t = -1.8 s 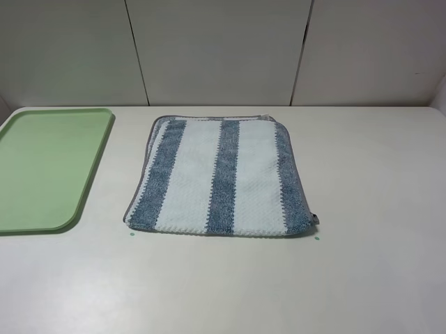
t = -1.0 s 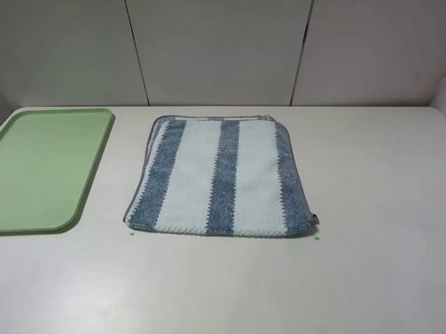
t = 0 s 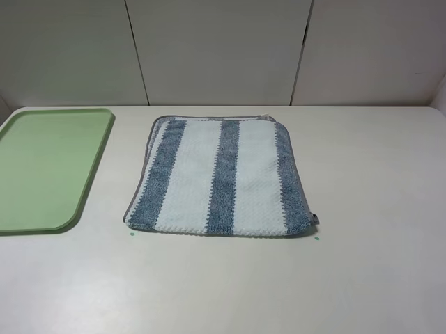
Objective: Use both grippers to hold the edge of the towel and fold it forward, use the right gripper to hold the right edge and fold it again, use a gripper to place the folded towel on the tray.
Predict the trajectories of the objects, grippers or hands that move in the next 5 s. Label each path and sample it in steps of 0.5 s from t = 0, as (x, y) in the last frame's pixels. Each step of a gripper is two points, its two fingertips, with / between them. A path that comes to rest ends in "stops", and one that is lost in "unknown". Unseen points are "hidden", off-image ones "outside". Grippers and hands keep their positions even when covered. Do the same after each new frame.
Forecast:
left gripper: outside outside outside (49, 67)/(21, 34) (98, 96)/(79, 68) (139, 133)/(124, 107) (155, 161)/(142, 136) (157, 176)/(147, 152) (133, 205)/(134, 187) (115, 230)/(125, 220) (112, 241)/(125, 236)
right gripper: outside outside outside outside (355, 68)/(385, 63) (315, 100)/(344, 96) (271, 137)/(298, 134) (261, 151)/(288, 148) (269, 175)/(293, 171) (285, 205)/(306, 199) (300, 233)/(319, 227)

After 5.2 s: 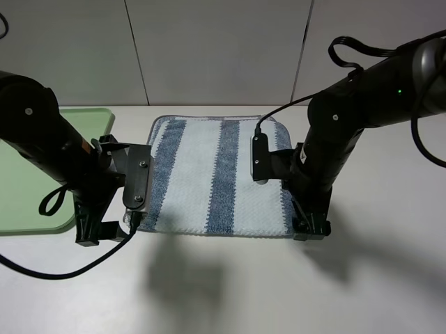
blue and white striped towel: (221, 179) (221, 179) (221, 179) (221, 179) (221, 179) (221, 180) (221, 182) (222, 184) (220, 185) (219, 193) (218, 197)
left gripper: (112, 241)/(128, 237) (111, 243)/(129, 239) (110, 246)/(131, 241) (117, 250)/(137, 246) (123, 251)/(143, 248) (128, 244)/(142, 241) (133, 236)/(142, 234) (138, 229)/(141, 226) (124, 221)/(128, 219) (111, 224)/(114, 222) (103, 227)/(106, 224)
right gripper: (297, 238)/(317, 233) (292, 247)/(312, 242) (288, 256)/(307, 250) (286, 256)/(305, 250) (284, 256)/(302, 249) (285, 249)/(299, 244) (287, 242)/(295, 239) (288, 235)/(291, 233) (290, 230)/(294, 228) (293, 231)/(297, 229) (299, 228)/(302, 226)

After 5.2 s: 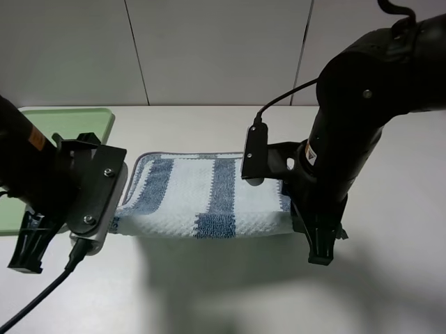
blue and white striped towel: (217, 198) (217, 206) (217, 212) (215, 208) (213, 204) (212, 203) stops
left gripper: (100, 227)/(103, 223) (96, 233)/(98, 228) (95, 232)/(97, 225) (102, 211)/(104, 205) (107, 192)/(110, 188) (115, 185)/(118, 181) (124, 181)/(127, 178) (126, 188)/(137, 181) (129, 195)/(147, 184) (126, 192)/(144, 180) (119, 185)/(135, 174)
right gripper: (302, 225)/(305, 223) (309, 229)/(312, 226) (313, 228)/(316, 223) (306, 205)/(308, 201) (297, 180)/(300, 176) (290, 175)/(293, 172) (283, 175)/(286, 173) (271, 180)/(282, 183) (260, 184)/(278, 194) (255, 187)/(274, 199) (252, 189)/(271, 202)

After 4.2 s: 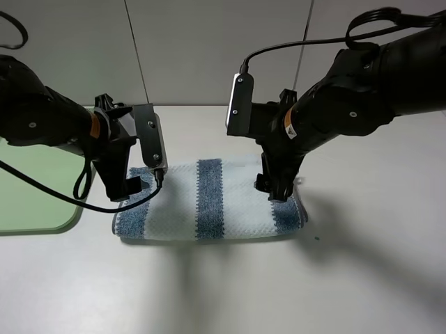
left gripper: (130, 197)/(150, 185) (124, 190)/(141, 178) (117, 183)/(132, 172) (96, 165)/(109, 156) (47, 157)/(63, 146) outside outside outside outside outside outside
right gripper: (256, 186)/(277, 198) (254, 188)/(273, 200) (251, 190)/(270, 203) (249, 193)/(266, 204) (246, 197)/(264, 197) (241, 194)/(290, 183) (239, 192)/(299, 181) (238, 192)/(300, 181) (238, 192)/(300, 181) (240, 188)/(300, 180) (243, 185)/(300, 180)

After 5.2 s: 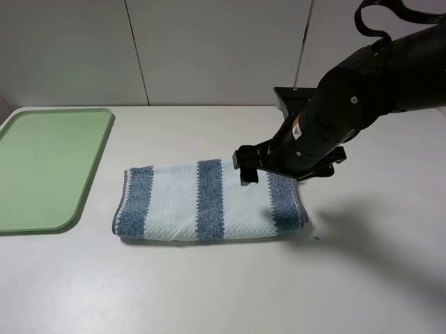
blue and white striped towel: (210, 201) (210, 201) (210, 201) (210, 201) (210, 201) (211, 201) (216, 200) (238, 198) (270, 191) (290, 184) (301, 179)
right gripper: (244, 184)/(300, 180) (251, 181)/(305, 177) (258, 179)/(309, 175) (269, 188)/(318, 183) (266, 197)/(312, 194) (270, 197)/(294, 195) (277, 195)/(281, 194) (296, 185)/(300, 183) (322, 164)/(326, 162) (336, 149)/(341, 147) (339, 138)/(344, 136)

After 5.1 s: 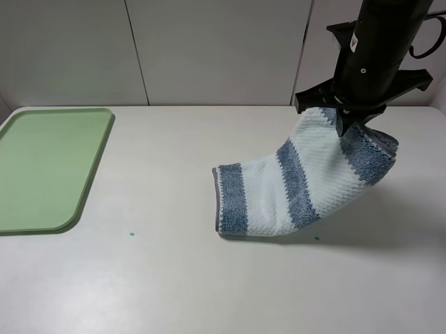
blue and white striped towel: (303, 177) (292, 184) (280, 191) (273, 195) (270, 198) stops
right gripper: (340, 136)/(345, 134) (317, 145)/(322, 143) (294, 155)/(299, 153) (273, 160)/(299, 156) (254, 161)/(313, 156) (266, 150)/(330, 140) (302, 153)/(372, 139) (360, 177)/(423, 161) (413, 190)/(445, 174) outside outside

